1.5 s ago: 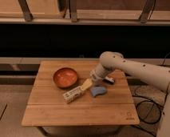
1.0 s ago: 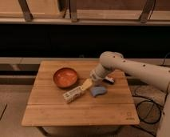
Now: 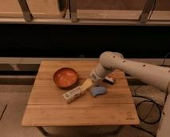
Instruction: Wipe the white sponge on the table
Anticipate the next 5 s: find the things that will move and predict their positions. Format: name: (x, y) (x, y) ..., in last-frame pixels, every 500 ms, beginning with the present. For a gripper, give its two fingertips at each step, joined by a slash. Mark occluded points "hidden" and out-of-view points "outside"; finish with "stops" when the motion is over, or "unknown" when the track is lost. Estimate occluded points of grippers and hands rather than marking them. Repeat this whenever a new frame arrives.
blue sponge: (99, 91) (99, 91) (99, 91) (99, 91) (99, 91) (99, 91) (99, 91) (99, 91) (98, 92) (96, 93) (96, 93)
robot's right gripper: (82, 90)/(93, 83) (82, 90)/(93, 83) (82, 91)/(93, 83) (86, 95)/(99, 88) (90, 91)/(104, 85) (95, 89)/(110, 85) (94, 89)/(109, 84) (94, 90)/(108, 84) (95, 93)/(107, 89) (97, 93)/(100, 92) (98, 99)/(99, 98)

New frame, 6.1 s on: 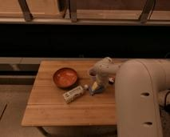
blue sponge: (96, 90) (97, 91) (98, 91) (99, 92) (95, 95) (92, 101) (98, 97) (96, 92) (91, 99) stops
robot's right gripper: (101, 89)/(101, 88) (93, 96)/(94, 96) (102, 100)/(103, 100) (104, 90)/(105, 90) (96, 92)/(97, 91) (97, 99)/(98, 98) (104, 95)/(105, 95) (103, 89)/(104, 89) (95, 96)/(96, 95) (91, 98)/(98, 94) (89, 99)/(101, 92)

